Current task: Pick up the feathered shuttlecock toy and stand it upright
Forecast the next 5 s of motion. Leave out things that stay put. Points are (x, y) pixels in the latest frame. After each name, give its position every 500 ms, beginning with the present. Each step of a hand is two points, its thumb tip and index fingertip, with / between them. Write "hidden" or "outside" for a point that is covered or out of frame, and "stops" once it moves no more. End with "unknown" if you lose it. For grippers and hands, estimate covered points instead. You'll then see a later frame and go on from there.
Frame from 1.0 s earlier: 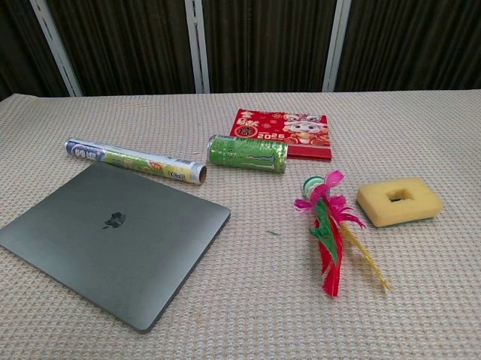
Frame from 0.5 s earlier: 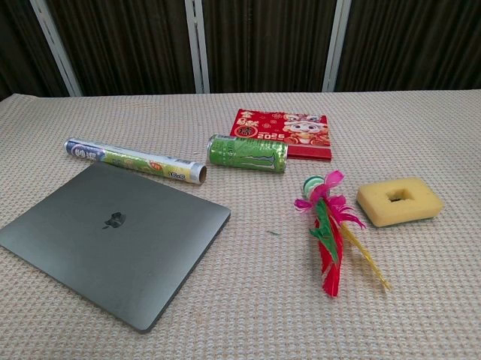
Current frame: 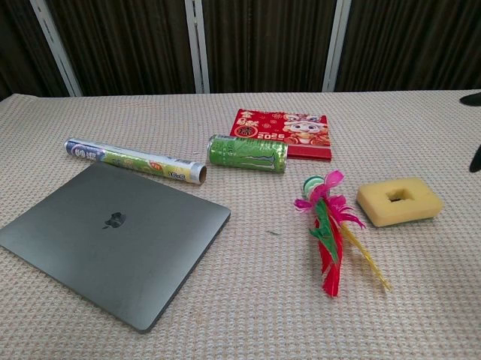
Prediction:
colorful feathered shuttlecock: (330, 223) (330, 223) (330, 223) (330, 223) (330, 224) (327, 223) (325, 207) (318, 175) (311, 146) (310, 137) (310, 136)
five-fingered robot hand: (479, 240)/(472, 170) (407, 301)/(366, 239) (381, 276)/(341, 221) (361, 274)/(321, 224) (340, 269)/(313, 234) (325, 253)/(311, 229) (313, 221)/(305, 205) (303, 175)/(286, 158) (305, 131)/(273, 105) (308, 97)/(269, 58) (320, 84)/(279, 32)

